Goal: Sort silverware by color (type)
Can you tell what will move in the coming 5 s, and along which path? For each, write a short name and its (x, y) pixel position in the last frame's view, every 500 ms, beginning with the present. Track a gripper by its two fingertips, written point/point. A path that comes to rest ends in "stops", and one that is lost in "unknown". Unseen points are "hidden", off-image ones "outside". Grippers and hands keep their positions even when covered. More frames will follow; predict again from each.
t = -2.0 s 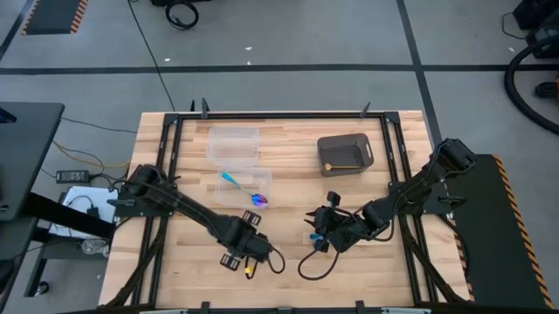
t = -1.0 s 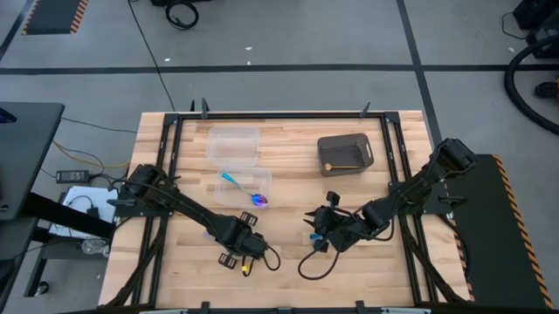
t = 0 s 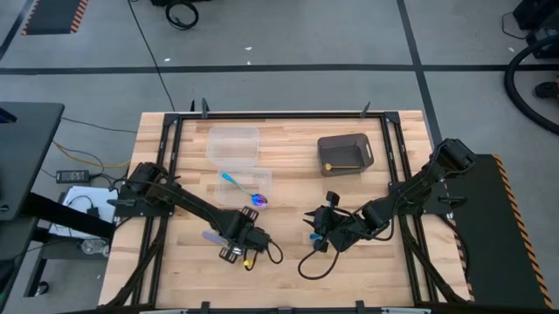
robot's left gripper: (243, 236)/(242, 239) (245, 226)/(244, 228) (242, 199)/(241, 202) (242, 175)/(241, 177) (240, 157)/(239, 160) (232, 141)/(231, 143) (237, 143)/(236, 145) (237, 144)/(236, 146) (238, 144)/(236, 148) (238, 142)/(236, 149) (244, 156)/(242, 163)

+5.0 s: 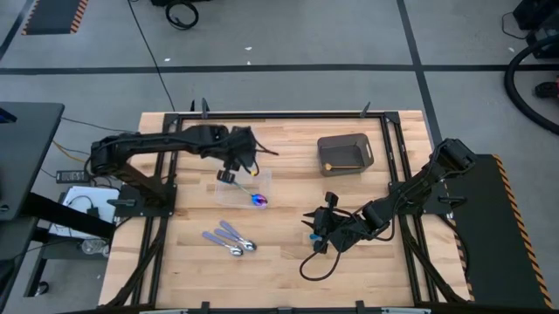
lavender-handled silver spoon: (223, 243) (223, 243) (223, 243) (223, 243) (223, 243) (223, 243) (223, 243) hidden hidden (239, 224) (239, 225)
robot's left gripper: (244, 156)/(242, 163) (245, 192)/(242, 199) (236, 218)/(234, 225) (229, 234)/(227, 242) (226, 237)/(224, 245) (223, 240)/(221, 248) (221, 243)/(220, 245) (227, 240)/(225, 243) (229, 222)/(229, 222) (235, 223)/(233, 228) (234, 226)/(234, 235)
robot's right gripper: (302, 221)/(304, 215) (303, 221)/(304, 215) (301, 216)/(302, 211) (296, 210)/(297, 205) (294, 208)/(295, 203) (293, 209)/(294, 204) (293, 209)/(294, 204) (295, 213)/(296, 208) (296, 217)/(297, 212) stops

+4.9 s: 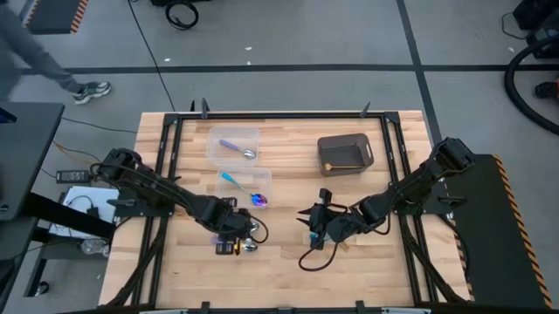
robot's left gripper: (235, 227)/(234, 234) (233, 225)/(235, 237) (232, 229)/(233, 234) (233, 229)/(233, 232) (235, 229)/(235, 232) (236, 216)/(236, 219) (235, 186)/(235, 189) (231, 155)/(230, 158) (225, 136)/(224, 139) (231, 133)/(230, 135) (233, 138)/(232, 140)
robot's right gripper: (297, 218)/(298, 213) (295, 214)/(297, 209) (295, 215)/(296, 210) (295, 215)/(296, 210) (295, 215)/(296, 210) (296, 220)/(297, 215) (297, 224)/(298, 219) (298, 227)/(299, 221) stops

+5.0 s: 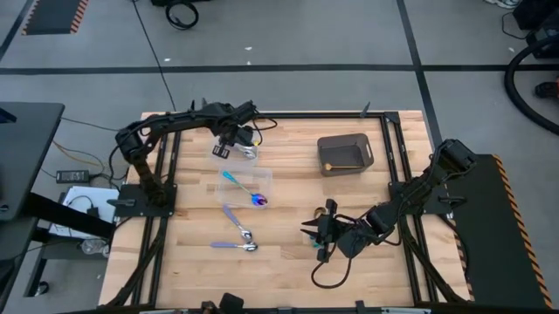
robot's left gripper: (233, 138)/(232, 140) (232, 141)/(230, 147) (235, 138)/(232, 145) (244, 149)/(242, 157) (249, 175)/(248, 184) (249, 191)/(248, 200) (247, 204)/(247, 213) (246, 216)/(244, 224) (240, 221)/(236, 229) (238, 220)/(233, 227) (235, 222)/(231, 227)
robot's right gripper: (301, 230)/(302, 224) (301, 230)/(302, 224) (301, 230)/(302, 224) (299, 223)/(300, 218) (296, 217)/(297, 212) (296, 216)/(297, 211) (296, 215)/(296, 210) (295, 217)/(296, 211) stops

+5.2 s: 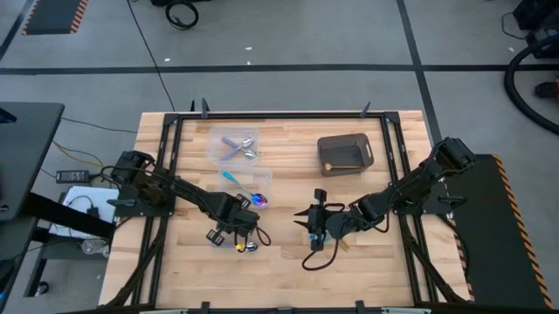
robot's left gripper: (233, 223)/(231, 225) (234, 223)/(233, 225) (233, 222)/(233, 222) (238, 224)/(236, 230) (237, 226)/(235, 231) (238, 227)/(238, 228) (239, 226)/(239, 227) (238, 209)/(237, 210) (236, 184)/(236, 185) (237, 159)/(237, 160) (241, 144)/(240, 145)

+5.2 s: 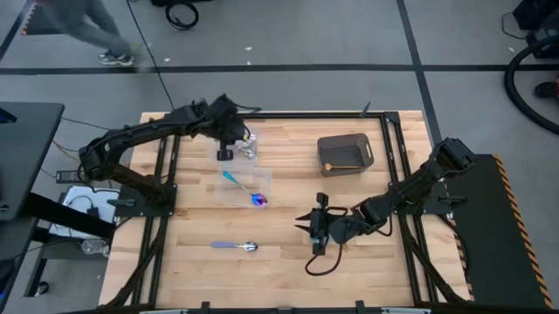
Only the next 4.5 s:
lavender-handled silver spoon: (234, 130) (234, 133) (234, 137) (238, 143) stops
robot's left gripper: (240, 138)/(240, 139) (235, 139)/(235, 140) (235, 143)/(236, 144) (234, 143)/(235, 147) (245, 147)/(246, 151) (255, 172)/(255, 177) (254, 194)/(253, 199) (253, 202)/(252, 208) (251, 209)/(250, 214) (246, 214)/(245, 219)
robot's right gripper: (295, 225)/(296, 220) (298, 227)/(298, 222) (298, 227)/(298, 222) (298, 227)/(298, 222) (300, 224)/(301, 219) (314, 228)/(315, 223) (331, 231)/(332, 226) (334, 232)/(335, 223) stops

